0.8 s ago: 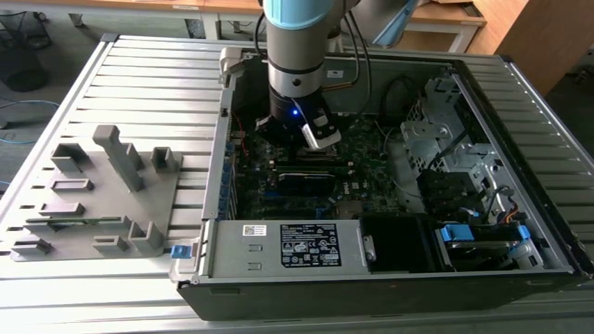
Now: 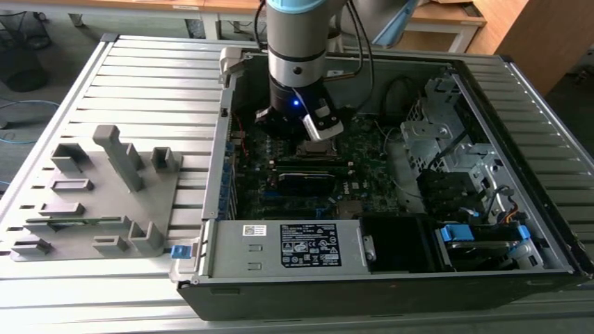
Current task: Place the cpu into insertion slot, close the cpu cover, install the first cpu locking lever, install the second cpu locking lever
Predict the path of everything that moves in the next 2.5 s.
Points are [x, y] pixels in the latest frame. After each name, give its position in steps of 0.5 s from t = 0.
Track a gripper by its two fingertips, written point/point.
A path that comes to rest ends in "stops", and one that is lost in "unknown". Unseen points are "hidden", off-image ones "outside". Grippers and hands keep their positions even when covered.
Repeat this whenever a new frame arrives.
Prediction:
gripper: [294, 159]/[294, 159] [295, 155]/[294, 155] [295, 154]/[294, 154] [297, 154]/[297, 154] [304, 154]/[304, 154] [313, 154]/[313, 154]

